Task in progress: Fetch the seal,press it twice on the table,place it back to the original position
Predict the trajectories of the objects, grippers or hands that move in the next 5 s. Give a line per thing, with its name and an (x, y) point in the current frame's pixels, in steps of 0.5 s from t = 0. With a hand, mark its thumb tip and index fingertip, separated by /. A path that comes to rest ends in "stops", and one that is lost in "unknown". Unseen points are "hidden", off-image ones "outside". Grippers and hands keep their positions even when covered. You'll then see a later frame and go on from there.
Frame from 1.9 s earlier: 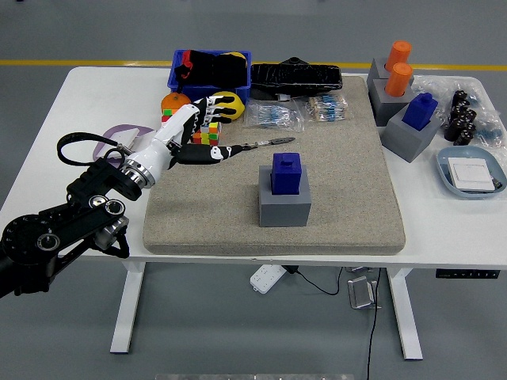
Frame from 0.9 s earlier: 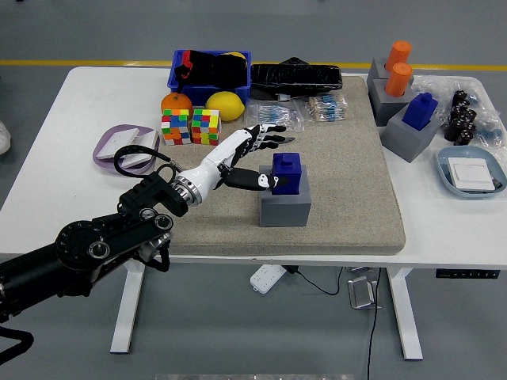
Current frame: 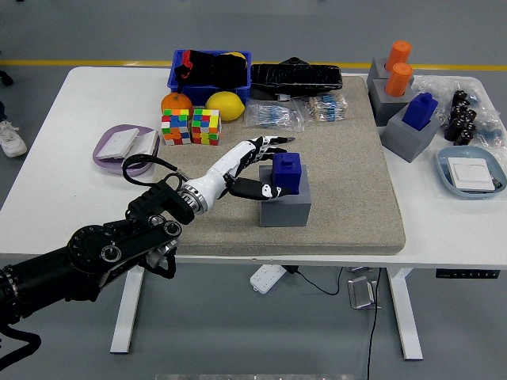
dark blue square seal: (286, 173) (287, 175) (287, 176) (287, 175) (286, 165) (268, 142) (226, 153) (206, 167) (199, 175) (195, 178) (197, 173)
black and white robot hand: (291, 191)/(288, 140) (292, 194)/(289, 142) (287, 191)/(292, 141) (287, 186)/(291, 137) (292, 174)/(288, 127) (276, 150)/(270, 104) (234, 158)/(227, 119) (215, 169)/(204, 135) (208, 177)/(196, 144) (204, 180)/(192, 148) (205, 176)/(194, 144)

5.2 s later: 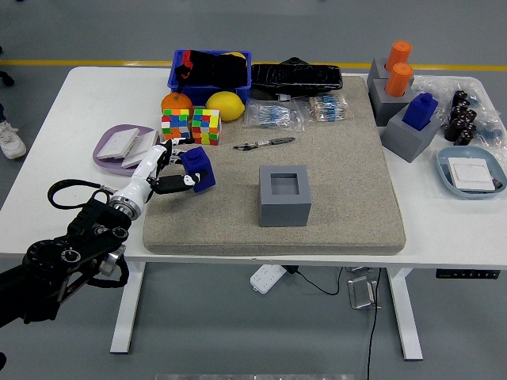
dark blue square seal: (198, 169) (237, 142) (274, 148) (285, 161) (286, 167) (285, 171) (286, 174) stops
black and white robot hand: (205, 173)/(195, 140) (243, 148)/(235, 109) (281, 156)/(277, 113) (293, 169)/(291, 126) (295, 175)/(293, 134) (293, 180)/(291, 138) (293, 183)/(292, 141) (291, 184)/(291, 143) (288, 185)/(289, 140) (292, 180)/(289, 130) (282, 141)/(269, 101)

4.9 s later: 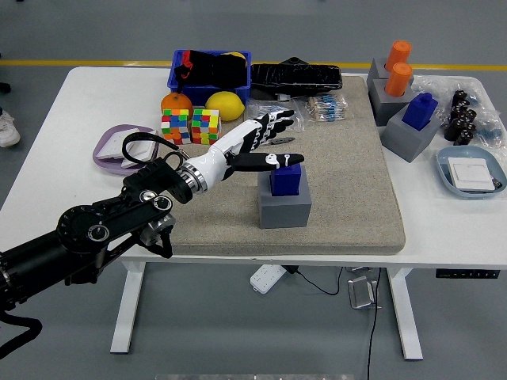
black and white robot hand: (303, 158)/(294, 112) (206, 97)/(183, 69) (148, 118)/(117, 84) (124, 106)/(92, 74) (109, 96)/(74, 63) (107, 96)/(75, 64) (109, 102)/(78, 71) stops

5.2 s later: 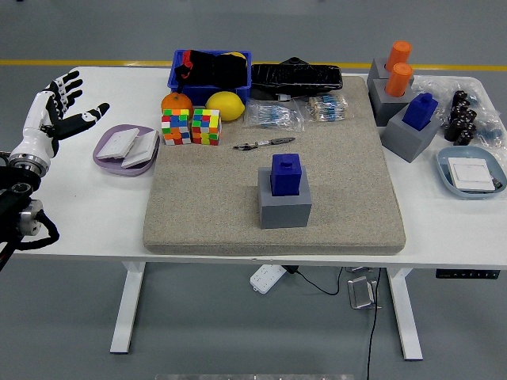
black and white robot hand: (109, 105)/(78, 73) (114, 108)/(85, 74) (115, 108)/(86, 75) (116, 111)/(87, 78) (118, 111)/(89, 78) (120, 108)/(91, 75) (122, 105)/(94, 73) (122, 103)/(95, 70) (123, 100)/(95, 67) (123, 96)/(95, 63) (122, 95)/(93, 61)

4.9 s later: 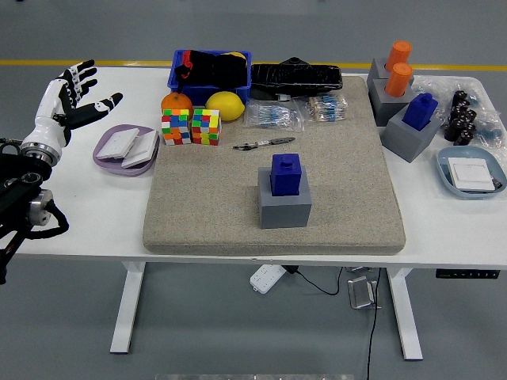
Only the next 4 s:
black and white robot hand: (122, 95)/(93, 62) (121, 93)/(93, 59) (123, 93)/(94, 59) (122, 93)/(94, 59) (122, 93)/(94, 59) (123, 90)/(94, 55) (123, 87)/(94, 52) (124, 84)/(95, 50) (124, 82)/(96, 47)

